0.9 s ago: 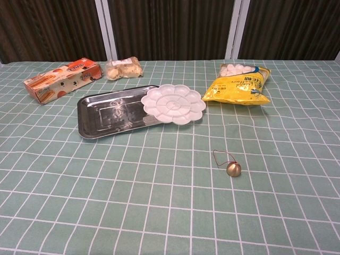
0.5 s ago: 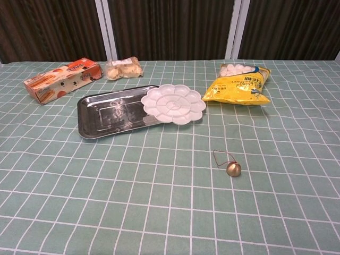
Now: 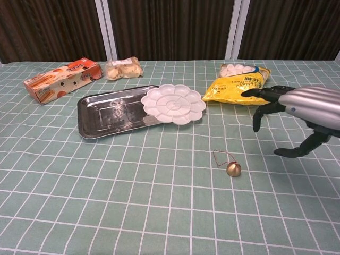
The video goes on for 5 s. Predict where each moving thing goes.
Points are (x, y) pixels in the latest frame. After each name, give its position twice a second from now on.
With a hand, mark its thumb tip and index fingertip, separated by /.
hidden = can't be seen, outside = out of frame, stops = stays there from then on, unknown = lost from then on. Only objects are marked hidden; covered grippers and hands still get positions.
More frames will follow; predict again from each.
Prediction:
small brass bell with red string: (234, 169) (234, 169) (234, 169) (233, 169) (234, 166) (239, 145) (233, 147) (225, 159) (224, 165) (222, 164) (221, 163)
five-fingered robot hand: (275, 152)/(256, 131) (257, 161)/(244, 148) (241, 165)/(234, 157) (237, 165)/(234, 161) (237, 161)/(236, 158) (237, 139)/(237, 136) (231, 142)/(231, 139) (227, 153)/(227, 150) (226, 162)/(226, 159) (237, 152)/(213, 123) outside

